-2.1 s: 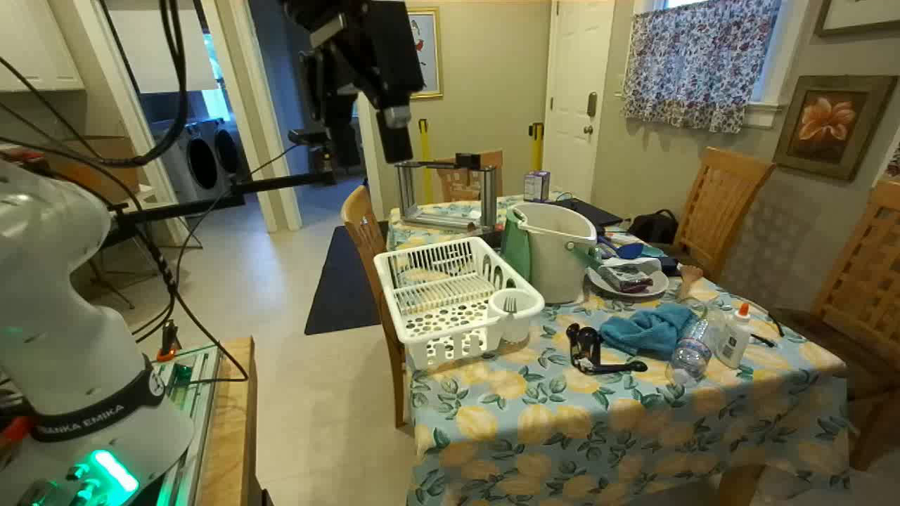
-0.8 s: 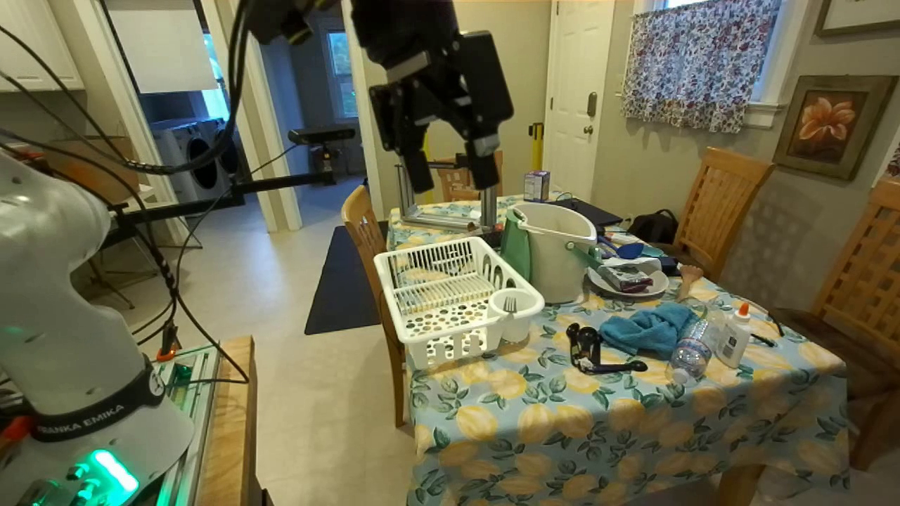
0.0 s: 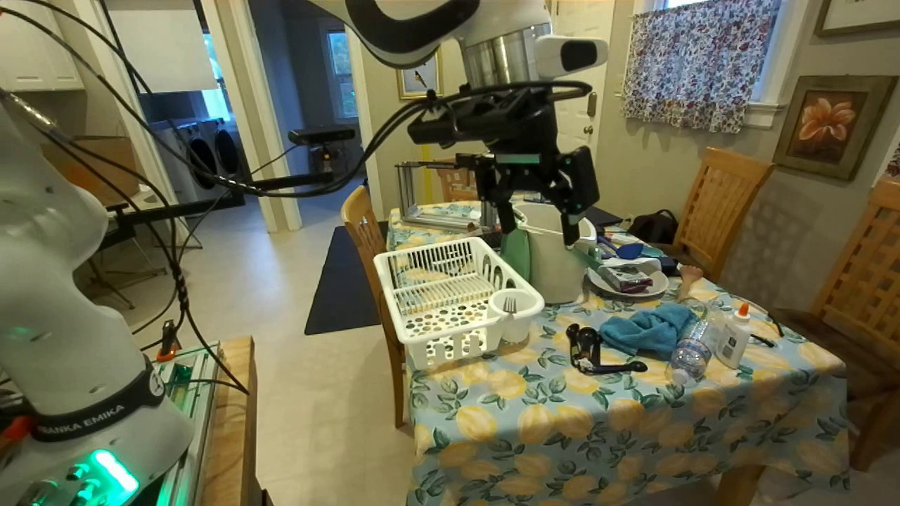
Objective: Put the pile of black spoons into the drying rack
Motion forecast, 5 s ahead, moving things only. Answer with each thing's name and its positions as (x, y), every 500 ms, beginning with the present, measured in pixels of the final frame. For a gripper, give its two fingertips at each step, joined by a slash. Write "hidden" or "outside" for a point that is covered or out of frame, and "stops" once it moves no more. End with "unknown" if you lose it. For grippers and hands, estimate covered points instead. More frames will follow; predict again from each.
gripper: (572, 240)/(514, 231) (574, 238)/(515, 230) (576, 242)/(517, 233) (597, 243)/(542, 238) (617, 267)/(564, 257) (618, 291)/(571, 275) (617, 293)/(571, 277) (612, 305)/(568, 286) (621, 318)/(579, 299) (625, 322)/(585, 304) (631, 329)/(590, 312)

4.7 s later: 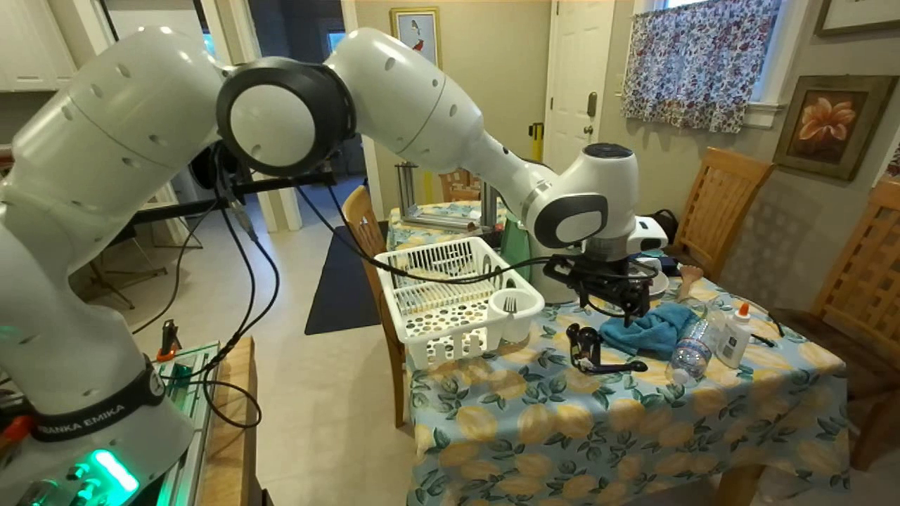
black measuring spoons: (596, 353) (596, 353) (596, 353) (596, 353) (596, 353) (597, 352) (598, 351) (599, 347) (596, 340) (586, 331) (567, 317)
gripper: (627, 324)/(587, 307) (632, 329)/(591, 312) (624, 338)/(585, 319) (601, 355)/(566, 334) (602, 364)/(566, 342) (593, 366)/(574, 353) (590, 358)/(589, 358) (594, 347)/(593, 347) (603, 323)/(602, 323) (595, 298)/(595, 298) (579, 279)/(578, 279)

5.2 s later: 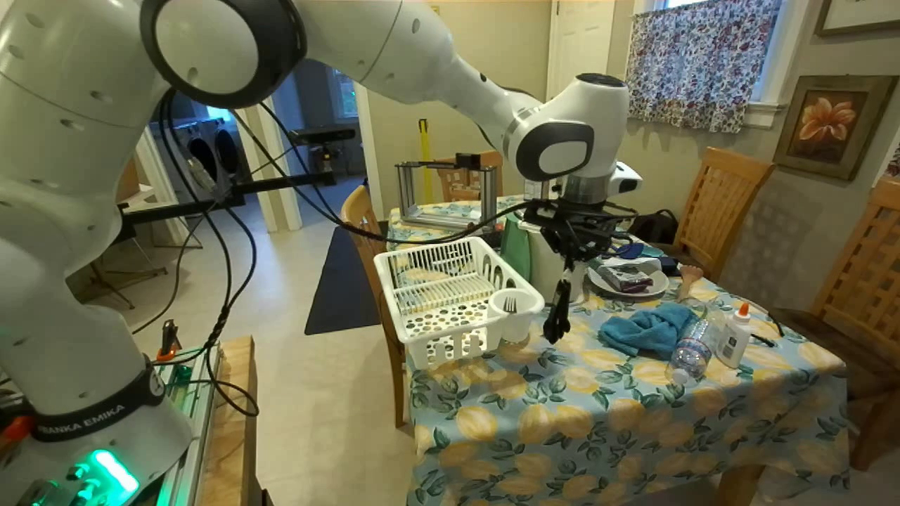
black measuring spoons: (558, 309) (549, 290) (543, 275) (541, 272) (540, 273) (540, 277) (541, 282) (543, 295) (544, 298) (549, 308) (551, 323)
gripper: (571, 272)/(570, 272) (558, 250)/(557, 250) (553, 237)/(552, 236) (554, 231)/(553, 230) (551, 236)/(551, 235) (550, 242)/(550, 242) (550, 257)/(550, 256) (543, 262)/(542, 262) (540, 262)/(540, 261) (530, 280)/(530, 280) (532, 292)/(530, 290)

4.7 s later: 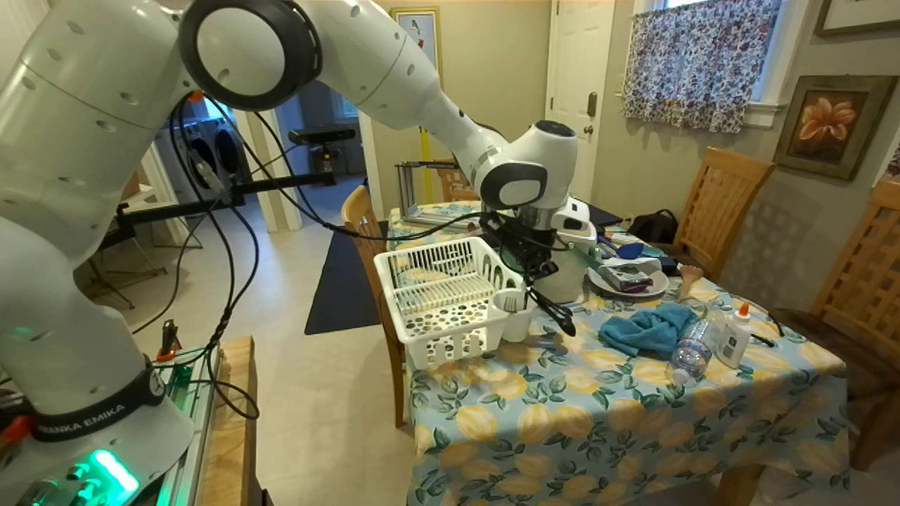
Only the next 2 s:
black measuring spoons: (551, 312) (550, 328) stops
gripper: (529, 285)/(529, 284) (535, 294)/(531, 290) (544, 299)/(528, 285) (557, 292)/(529, 271) (558, 284)/(527, 267)

